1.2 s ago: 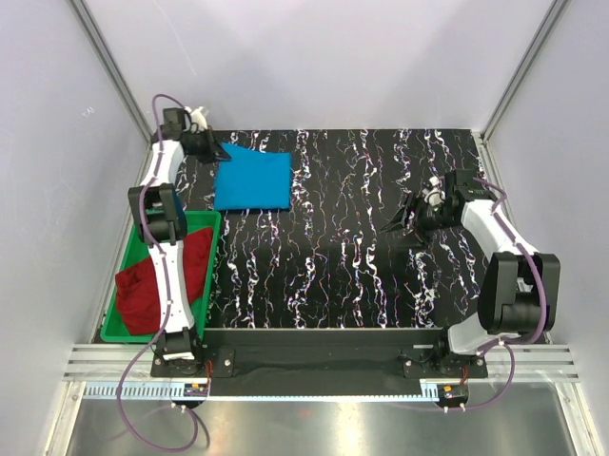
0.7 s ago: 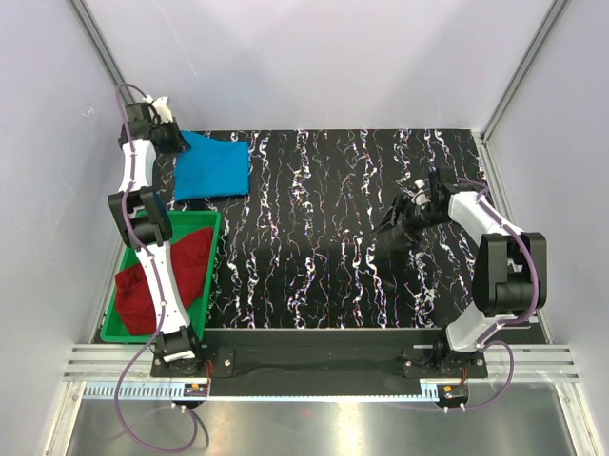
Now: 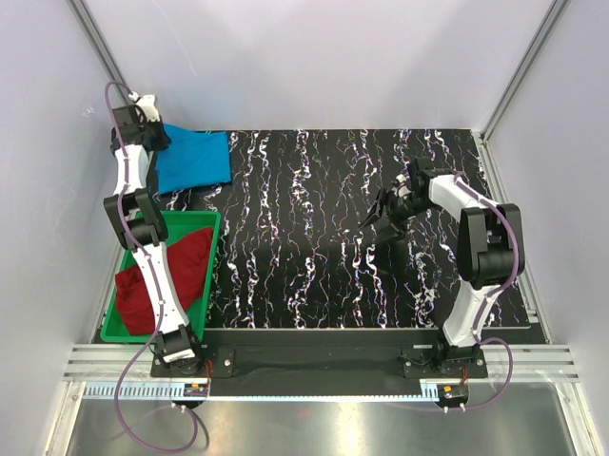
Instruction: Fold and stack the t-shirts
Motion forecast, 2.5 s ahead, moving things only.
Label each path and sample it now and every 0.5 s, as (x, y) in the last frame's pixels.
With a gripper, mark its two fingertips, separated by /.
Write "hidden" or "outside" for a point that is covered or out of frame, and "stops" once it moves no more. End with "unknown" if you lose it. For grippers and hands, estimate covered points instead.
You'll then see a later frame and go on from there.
robot's left gripper: (169, 140)/(169, 140) (166, 139)/(166, 139) (164, 136)/(164, 136) (147, 134)/(173, 132) (228, 147)/(255, 148) (276, 248)/(286, 248)
robot's right gripper: (360, 229)/(373, 242) (357, 230)/(371, 243) (354, 231)/(367, 244) (352, 237)/(365, 250) (359, 256)/(378, 274) (368, 288)/(378, 310)

